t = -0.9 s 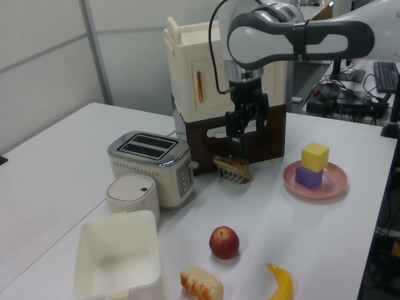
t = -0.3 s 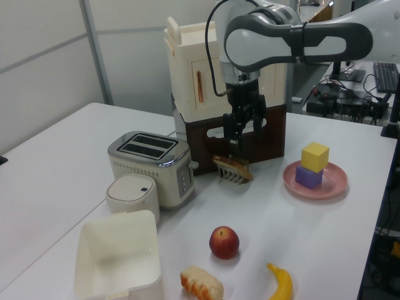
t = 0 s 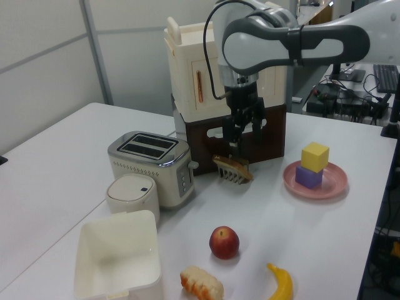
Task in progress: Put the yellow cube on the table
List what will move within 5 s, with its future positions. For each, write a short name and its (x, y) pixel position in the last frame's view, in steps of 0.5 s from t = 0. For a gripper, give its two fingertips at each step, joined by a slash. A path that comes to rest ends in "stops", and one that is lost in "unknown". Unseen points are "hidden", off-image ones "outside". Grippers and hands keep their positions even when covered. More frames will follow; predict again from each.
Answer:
yellow cube: (315, 157) (315, 157) (315, 157) (315, 157) (315, 157) (315, 157) (315, 157) (315, 157) (313, 157) (301, 163) (270, 191)
gripper: (257, 138)/(239, 153) (241, 179)/(227, 199) (235, 207)/(223, 229) (232, 214)/(220, 236) (231, 210)/(219, 231) (262, 155)/(247, 174) (305, 128)/(291, 146) (319, 137)/(307, 154) (319, 147)/(307, 163) (315, 154)/(307, 164) (270, 181)/(261, 192)

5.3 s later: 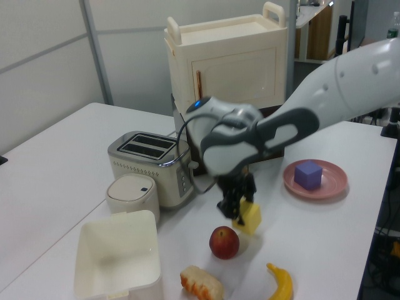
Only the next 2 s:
yellow cube: (247, 217) (238, 230) (234, 234) stops
red apple: (224, 242) (214, 250) (207, 256) stops
gripper: (253, 209)/(243, 222) (240, 218)/(223, 240) (237, 175)/(218, 194) (263, 115)/(244, 127) unknown

